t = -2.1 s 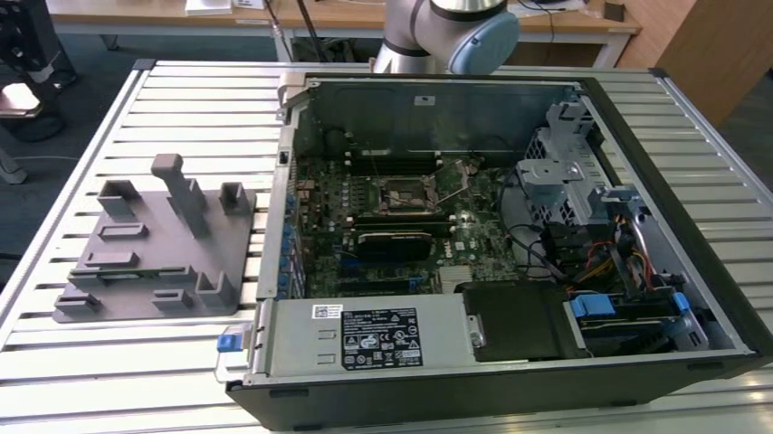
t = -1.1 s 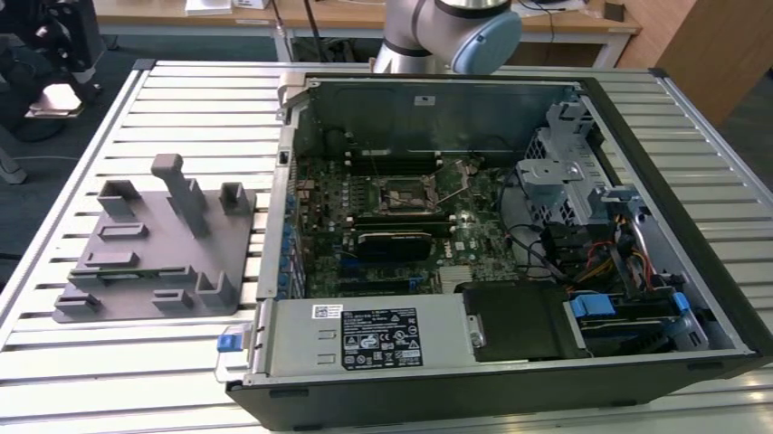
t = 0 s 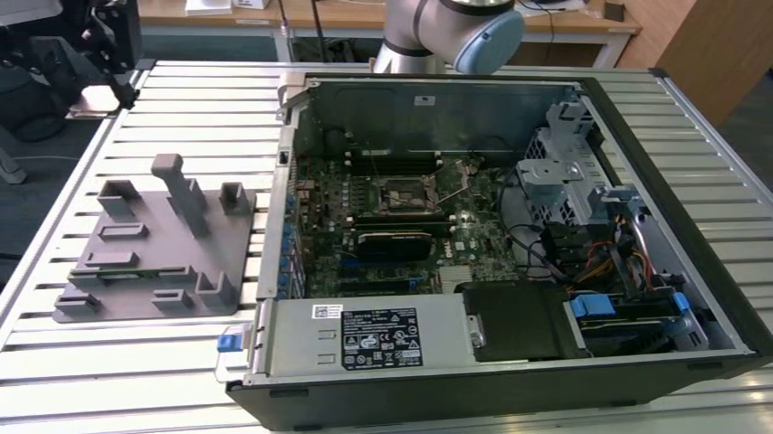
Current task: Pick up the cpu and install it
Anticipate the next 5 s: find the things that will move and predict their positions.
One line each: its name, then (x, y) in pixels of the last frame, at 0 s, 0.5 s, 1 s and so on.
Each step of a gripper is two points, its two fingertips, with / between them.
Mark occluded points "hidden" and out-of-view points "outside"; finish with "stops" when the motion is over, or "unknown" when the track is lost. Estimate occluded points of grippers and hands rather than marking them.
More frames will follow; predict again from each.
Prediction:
silver CPU chip: (94, 102) (110, 103) (124, 104) (134, 105) (141, 106) (148, 106) (156, 107) (164, 108) (179, 109) (195, 110) (215, 112)
gripper: (139, 122)/(94, 122) (151, 122)/(107, 122) (162, 123)/(118, 123) (171, 124)/(127, 124) (178, 125)/(135, 125) (186, 126)/(142, 126) (193, 127)/(150, 127) (201, 128)/(158, 128) (209, 129)/(167, 129) (226, 129)/(184, 129) (245, 129)/(203, 130)

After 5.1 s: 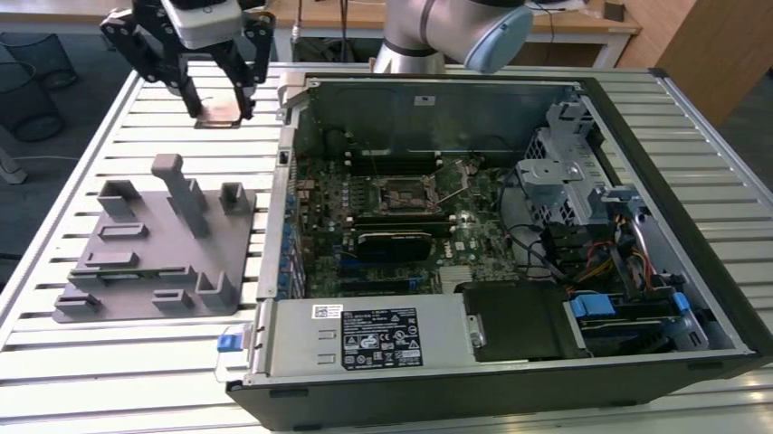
silver CPU chip: (219, 112) (237, 113) (256, 114) (275, 114) (297, 115) (321, 115) (344, 116) (364, 116) (383, 116) (403, 117) (420, 117)
gripper: (248, 130)/(207, 130) (267, 130)/(226, 130) (285, 130)/(244, 130) (304, 130)/(263, 130) (324, 130)/(284, 130) (345, 130)/(305, 131) (365, 130)/(325, 131) (385, 130)/(346, 131) (405, 130)/(366, 131) (425, 130)/(386, 131) (441, 130)/(402, 131)

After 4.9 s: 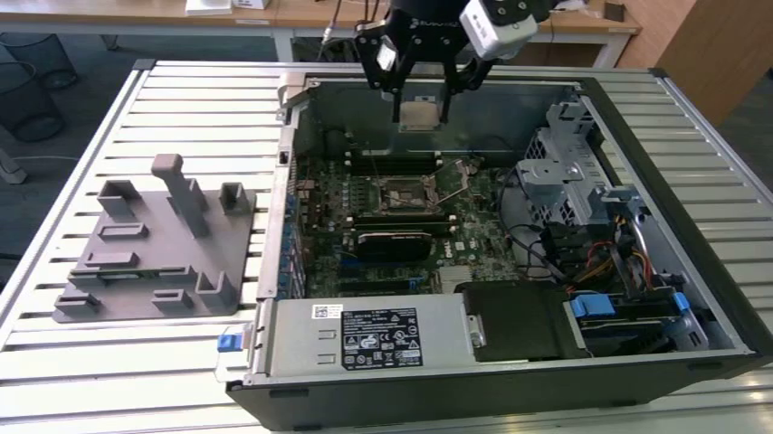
gripper: (438, 130)/(399, 131) (445, 130)/(407, 131) (447, 131)/(409, 130) (448, 134)/(409, 131) (448, 137)/(409, 132) (448, 139)/(410, 132) (448, 141)/(411, 131) (447, 142)/(411, 131) stops

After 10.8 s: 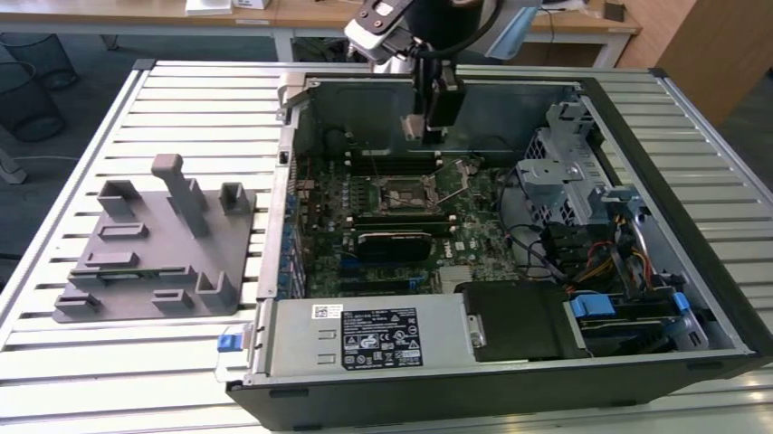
silver CPU chip: (423, 128) (422, 132) (421, 136) (420, 140) (419, 143) (418, 145) (417, 148) (417, 149) (416, 151) stops
gripper: (428, 153)/(421, 129) (427, 157)/(420, 133) (426, 160)/(419, 136) (425, 164)/(418, 140) (424, 166)/(417, 143) (423, 169)/(416, 146) (422, 171)/(415, 148) (422, 172)/(415, 150) stops

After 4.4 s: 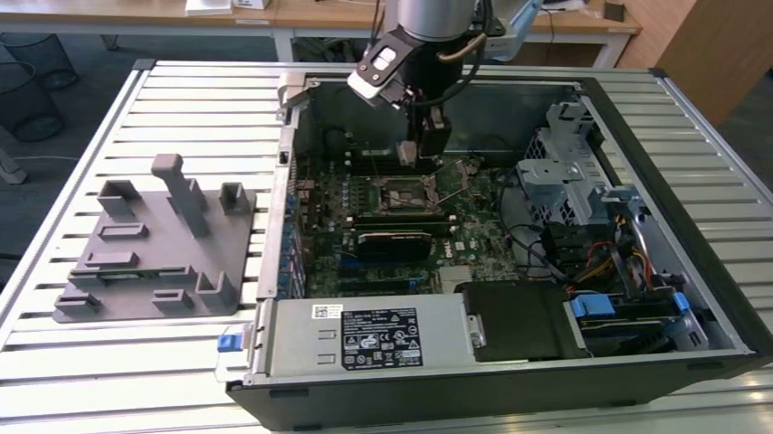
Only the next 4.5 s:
silver CPU chip: (415, 153) (415, 155) (414, 158) (412, 160) (411, 163) (410, 166) (408, 169) (407, 171) stops
gripper: (421, 175)/(414, 152) (420, 176)/(413, 154) (419, 179)/(413, 157) (418, 181)/(412, 159) (417, 185)/(411, 163) (416, 188)/(410, 166) (414, 190)/(408, 168) (414, 192)/(408, 170) stops

